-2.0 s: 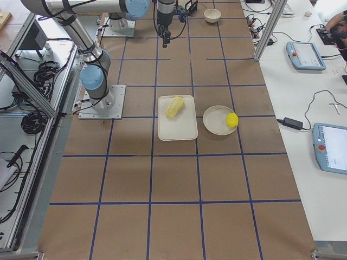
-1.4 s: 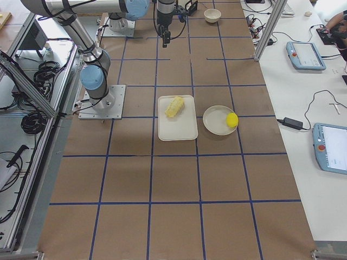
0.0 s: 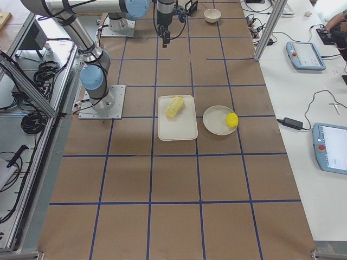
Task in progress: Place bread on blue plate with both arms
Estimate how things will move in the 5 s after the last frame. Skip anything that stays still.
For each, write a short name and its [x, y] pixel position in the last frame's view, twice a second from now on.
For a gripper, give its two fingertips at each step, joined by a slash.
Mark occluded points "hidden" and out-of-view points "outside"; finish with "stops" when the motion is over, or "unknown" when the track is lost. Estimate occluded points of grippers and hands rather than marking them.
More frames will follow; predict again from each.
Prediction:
blue plate: hidden hidden hidden hidden hidden [180, 26] [184, 36] [188, 46] [190, 51] [193, 56] [194, 57]
robot's left gripper: outside outside outside outside [179, 9]/[179, 9] [181, 22]/[181, 22] [184, 32]/[184, 33] [189, 39]/[190, 40] [193, 44]/[194, 45] [194, 42]/[196, 44] [192, 28]/[195, 31]
robot's right gripper: [160, 36]/[164, 47] [160, 36]/[164, 47] [160, 36]/[165, 47] [161, 37]/[166, 48] [164, 51]/[171, 62] [168, 66]/[179, 76] [170, 76]/[182, 83] [172, 87]/[186, 93] [175, 95]/[188, 101] [171, 98]/[184, 104] [171, 100]/[183, 106]

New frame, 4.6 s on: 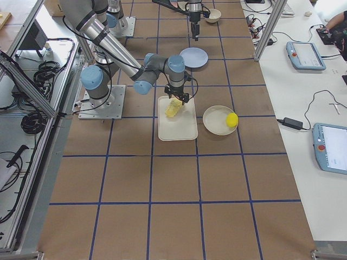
yellow bread: [175, 107] [175, 107] [174, 99] [172, 92] [173, 73] [178, 53] [184, 54] [191, 54] [195, 56] [196, 57] [197, 58]
robot's left gripper: [194, 39]/[196, 41] [191, 23]/[193, 26] [184, 0]/[185, 6] outside outside outside outside stops
robot's right gripper: [171, 98]/[183, 104] [170, 100]/[182, 107] [173, 102]/[180, 106] [176, 96]/[178, 97] [177, 69]/[178, 70] [181, 47]/[182, 48] [192, 54]/[192, 55] [195, 51]/[196, 52] [195, 51]/[199, 55] [194, 46]/[203, 52] [195, 47]/[204, 54]

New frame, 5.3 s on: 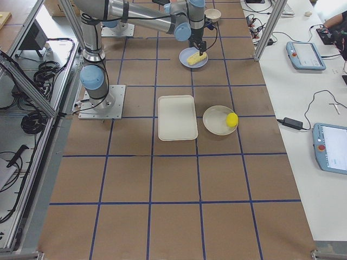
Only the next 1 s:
robot's right gripper: [192, 47]/[201, 55] [186, 51]/[193, 61] [180, 57]/[187, 68]

